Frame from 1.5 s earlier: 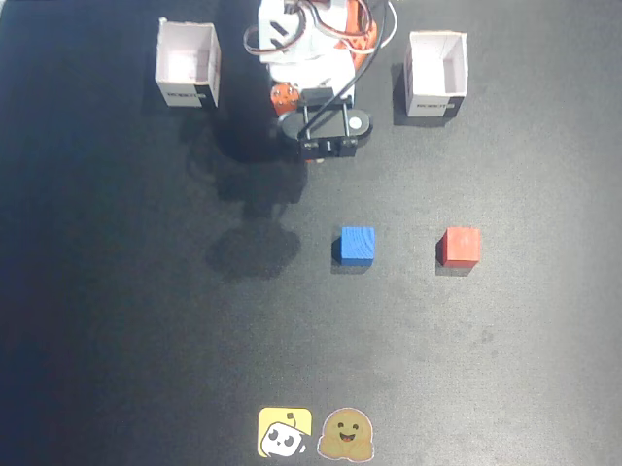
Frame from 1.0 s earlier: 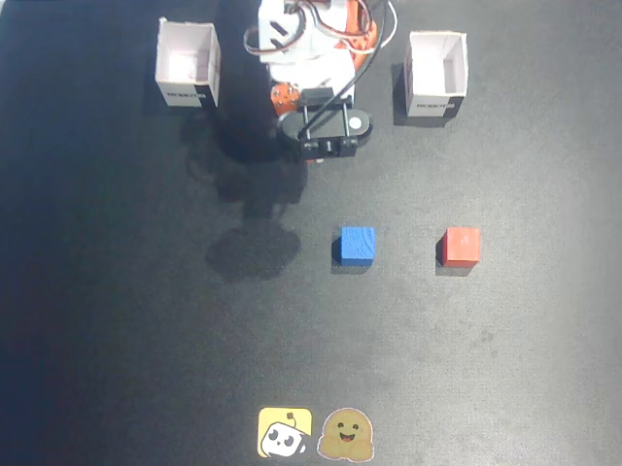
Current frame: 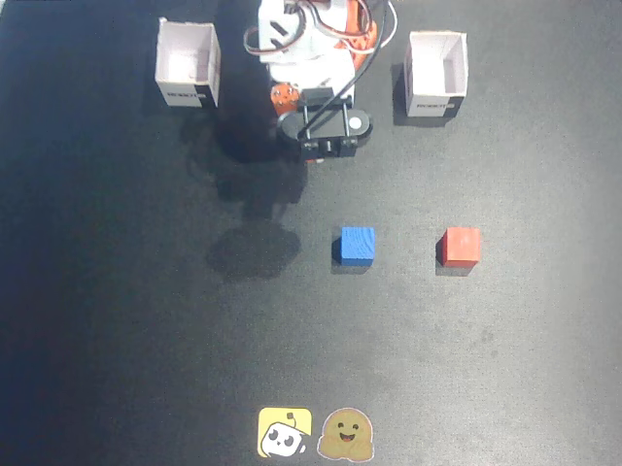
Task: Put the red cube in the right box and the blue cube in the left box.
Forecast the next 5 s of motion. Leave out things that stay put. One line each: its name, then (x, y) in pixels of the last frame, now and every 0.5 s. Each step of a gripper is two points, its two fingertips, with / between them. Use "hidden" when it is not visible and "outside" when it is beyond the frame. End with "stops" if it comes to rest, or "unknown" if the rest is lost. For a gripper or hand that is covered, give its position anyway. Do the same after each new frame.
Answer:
red cube: (461, 247) (461, 247) (461, 247) (461, 247) (461, 247) (461, 247) (461, 247) (461, 247) (461, 247) (458, 246) (438, 241)
gripper: (313, 159)/(313, 159) (313, 159)/(313, 159) (325, 161)/(325, 161) (356, 178)/(356, 178) (399, 195)/(382, 197) (436, 208)/(410, 212) (464, 233)/(428, 238) (477, 246)/(435, 251) (489, 253)/(445, 257) (486, 255)/(455, 257) (459, 249)/(431, 251)

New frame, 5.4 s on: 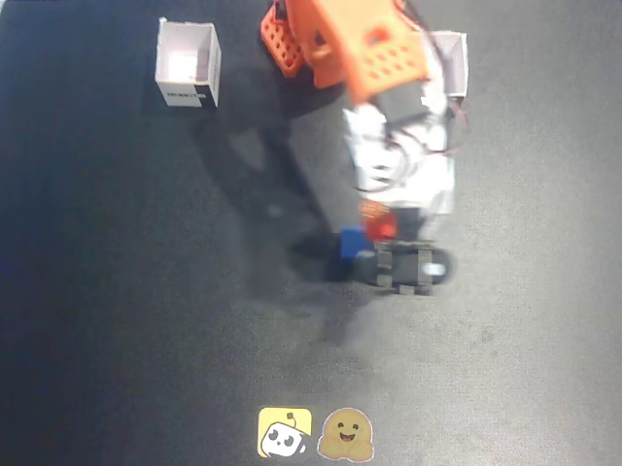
red cube: (398, 229) (291, 194) (207, 152) (160, 91) (166, 52) (176, 43) (179, 55) (183, 67) (186, 73) stops
gripper: (419, 242)/(390, 242) (312, 219)/(283, 212) (227, 173)/(201, 158) (164, 111)/(144, 90) (169, 70)/(155, 46) (175, 57)/(167, 31) (174, 56)/(166, 30) (174, 56)/(165, 30) (170, 71)/(169, 71) (236, 127)/(236, 127) (305, 134)/(305, 134)

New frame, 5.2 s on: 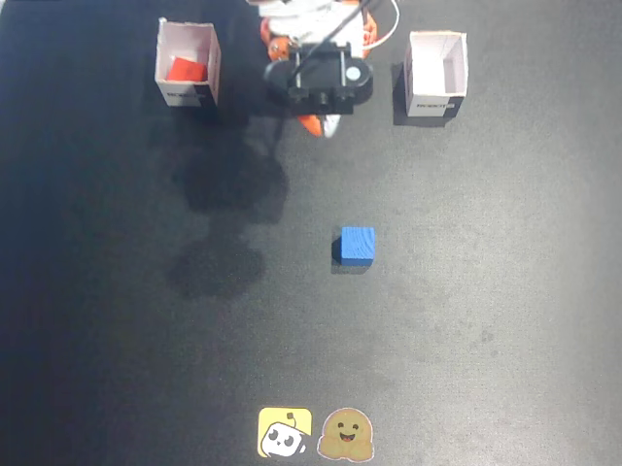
blue cube: (357, 246) (357, 246) hidden hidden (357, 246) (358, 247) (360, 245) (372, 211) (390, 158) (423, 110) (446, 72)
gripper: (321, 135)/(321, 135) (355, 190)/(354, 190) (367, 224)/(346, 224) (375, 236)/(340, 236) (376, 249)/(338, 248) (378, 256)/(342, 253) (379, 257)/(353, 255) (375, 225)/(348, 223) (404, 173)/(375, 177) (432, 115)/(405, 124) (453, 71)/(431, 86)

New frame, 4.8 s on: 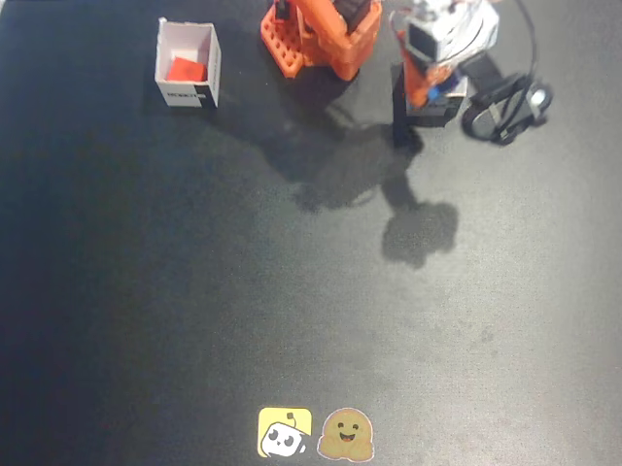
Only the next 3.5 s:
blue cube: (442, 83) (451, 57) (454, 54) (442, 72) (438, 77) stops
gripper: (445, 87)/(420, 100) (457, 58)/(436, 74) (459, 53)/(439, 70) (460, 53)/(433, 78) (448, 78)/(448, 78) (366, 149)/(366, 149) (331, 152)/(331, 152) (319, 160)/(319, 160)

